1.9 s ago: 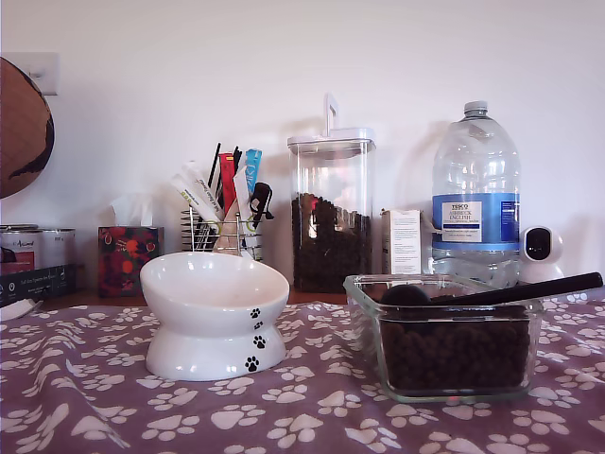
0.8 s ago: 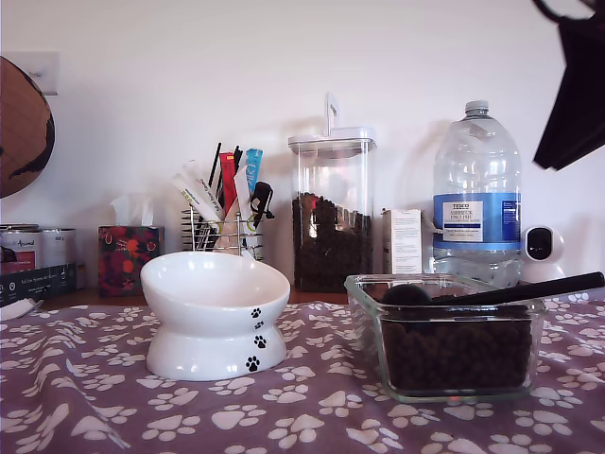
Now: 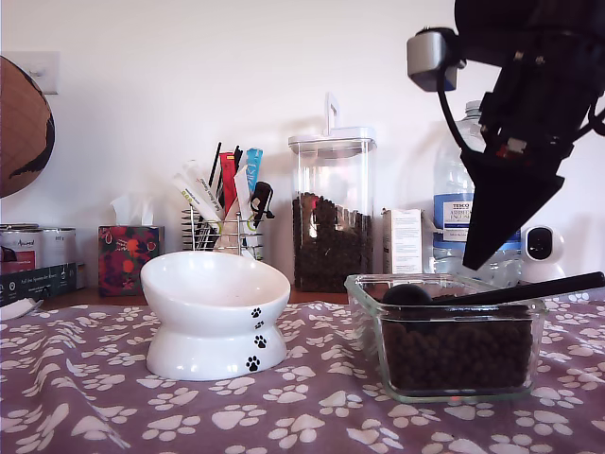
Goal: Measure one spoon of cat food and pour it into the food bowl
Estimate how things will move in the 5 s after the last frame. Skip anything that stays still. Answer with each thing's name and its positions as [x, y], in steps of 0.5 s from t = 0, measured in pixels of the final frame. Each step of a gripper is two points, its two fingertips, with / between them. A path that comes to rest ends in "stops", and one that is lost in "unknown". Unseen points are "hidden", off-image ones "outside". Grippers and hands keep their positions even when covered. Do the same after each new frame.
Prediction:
black measuring spoon: [487, 295] [487, 295] [487, 293] [477, 247] [498, 234] [449, 185] [437, 98] [414, 17] hidden hidden hidden
left gripper: outside outside outside outside outside [39, 95]/[34, 109] [125, 30]/[122, 44] [235, 4]/[233, 14] [275, 0]/[274, 0] [264, 0]/[269, 0] [260, 0]/[264, 0]
right gripper: [465, 265]/[475, 269] [484, 304]/[493, 301] [489, 307]/[497, 304] [480, 255]/[489, 253] [494, 242]/[509, 242] [440, 188]/[453, 197] [426, 95]/[432, 109] [388, 5]/[386, 19] [333, 0]/[329, 0] [314, 0]/[310, 0] [299, 0]/[294, 0]

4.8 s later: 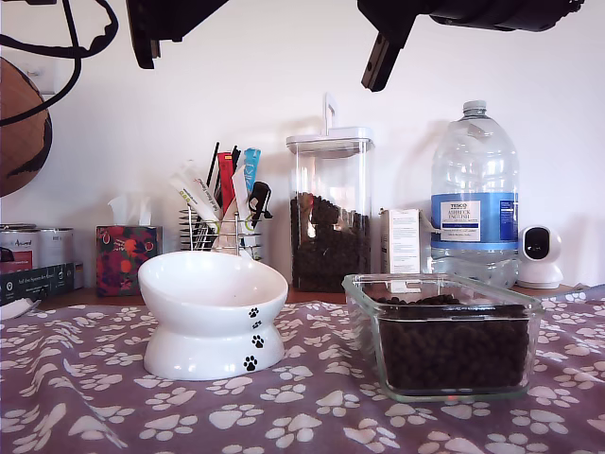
black measuring spoon: hidden hidden [282, 0] [287, 17] [260, 56] [258, 98] [262, 129] [262, 112] [252, 113] [261, 106] [275, 99]
left gripper: [262, 0]/[267, 0] [257, 0]/[258, 0] [257, 0]/[257, 0] [275, 0]/[268, 9] [270, 44]/[260, 59] [275, 97]/[265, 110] [280, 135]/[271, 145] [278, 113]/[271, 126] [263, 113]/[258, 127] [270, 104]/[265, 120] [284, 97]/[277, 111]
right gripper: [300, 0]/[295, 0] [298, 0]/[293, 0] [288, 0]/[277, 2] [317, 29]/[320, 76] [356, 99]/[374, 135] [342, 130]/[366, 142] [314, 144]/[340, 138] [292, 139]/[316, 135] [281, 130]/[303, 127] [276, 126]/[294, 124] [281, 127]/[295, 127]

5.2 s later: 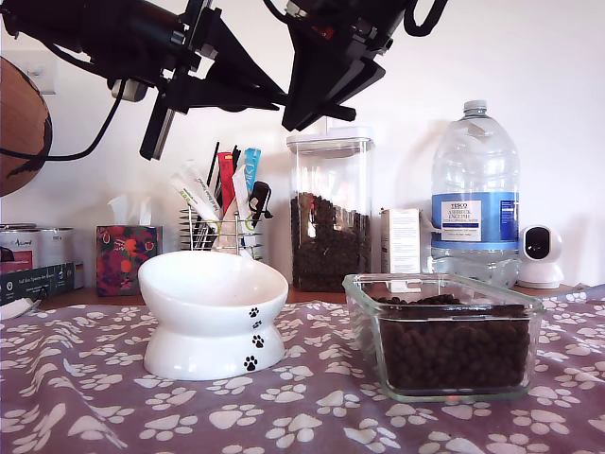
black measuring spoon: [279, 98] [295, 97] [359, 110] [372, 47] [364, 3] hidden hidden hidden [269, 82] [284, 92] [298, 102]
left gripper: [287, 96]/[280, 109] [297, 71]/[287, 102] [300, 63]/[288, 100] [307, 39]/[296, 75] [300, 0]/[294, 26] [300, 0]/[296, 14] [299, 0]/[297, 2] [297, 50]/[289, 56] [299, 89]/[288, 100] [310, 94]/[306, 108] [320, 99]/[323, 116]
right gripper: [285, 128]/[298, 129] [316, 135]/[325, 137] [363, 135]/[372, 140] [343, 56]/[349, 71] [346, 6]/[351, 24] [327, 3]/[328, 16] [308, 1]/[305, 7] [313, 8]/[318, 36] [320, 14]/[331, 60] outside outside

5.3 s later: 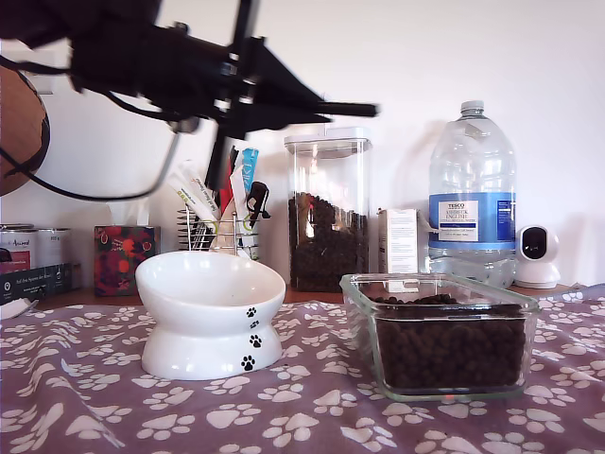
black measuring spoon: [306, 108] [331, 105] [357, 99] [381, 83] [395, 67] [399, 60] [402, 57] [400, 58] [405, 55] [423, 75] [436, 116]
left gripper: [326, 102]/[333, 120] [348, 99]/[355, 117] [371, 93]/[379, 111] [393, 76]/[402, 96] [407, 58]/[415, 78] [412, 50]/[418, 69] [414, 46]/[421, 65] [414, 49]/[421, 68] [429, 17]/[428, 60] [429, 25]/[424, 76] [409, 60]/[405, 96]
right gripper: outside outside [416, 38]/[460, 54] [395, 45]/[439, 63] [399, 49]/[436, 64] [403, 43]/[425, 55] [405, 40]/[416, 49] [406, 44]/[416, 54] [412, 45]/[420, 55] [429, 69]/[434, 76] [442, 110]/[447, 116]

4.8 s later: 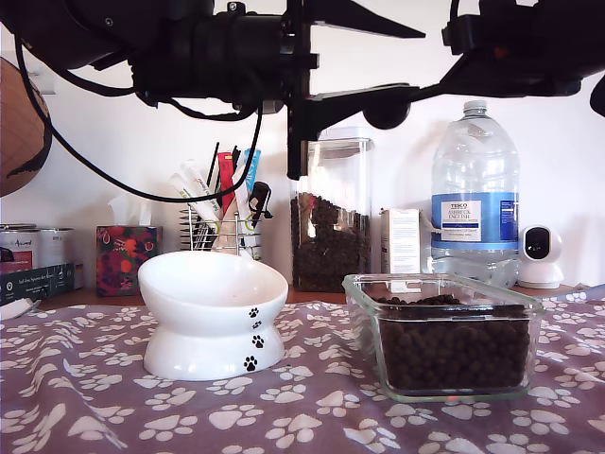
black measuring spoon: [436, 91] [439, 151] [458, 175] [463, 214] [459, 229] [455, 245] [451, 260] [449, 262] [447, 263] [442, 266] [441, 266]
left gripper: [425, 36]/[420, 89] [379, 88]/[376, 103] [272, 65]/[268, 76] [164, 69]/[155, 80] [167, 76]/[158, 88] [170, 84]/[161, 95] [174, 91]/[164, 102] [170, 97]/[159, 108] [165, 103]/[155, 114] [161, 109]/[149, 120] [157, 113]/[145, 125]
right gripper: [440, 86]/[444, 92] [448, 142]/[454, 148] [478, 154]/[484, 159] [477, 180]/[490, 190] [467, 200]/[481, 210] [457, 220]/[472, 229] [447, 240]/[463, 249] [443, 243]/[459, 248] [439, 245]/[455, 247] [434, 246]/[450, 248] [435, 248]/[452, 249]

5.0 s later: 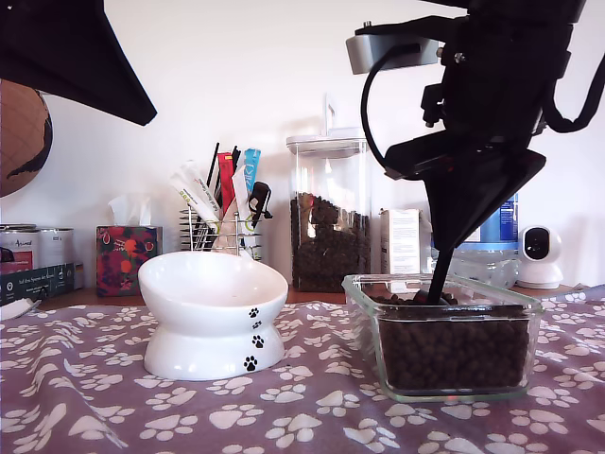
black measuring spoon: [441, 266] [462, 277] [466, 279] [470, 281] [468, 266] [439, 197] [358, 164] [287, 199] [273, 228] [252, 228] [264, 249]
spoonful of brown cat kibble: [425, 308] [424, 309] [425, 306] [425, 302] [425, 287] [398, 220] [320, 182] [253, 216] [239, 246] [221, 255] [236, 296]
left gripper: [157, 113]/[145, 125] [153, 116]/[141, 127] [152, 117]/[140, 128] [150, 118]/[139, 130] [150, 126]/[138, 136] [147, 130]/[138, 142] [96, 80]/[88, 93] [84, 97]/[75, 112] [74, 119]/[63, 133] [68, 119]/[57, 134] [47, 109]/[38, 123]
right gripper: [435, 248]/[452, 249] [469, 265]/[489, 263] [478, 270]/[498, 268] [487, 275]/[508, 273] [487, 261]/[507, 259] [459, 189]/[478, 191] [374, 158]/[391, 162] [303, 192]/[320, 196] [287, 221]/[301, 222] [259, 217]/[277, 218] [268, 235]/[283, 232]

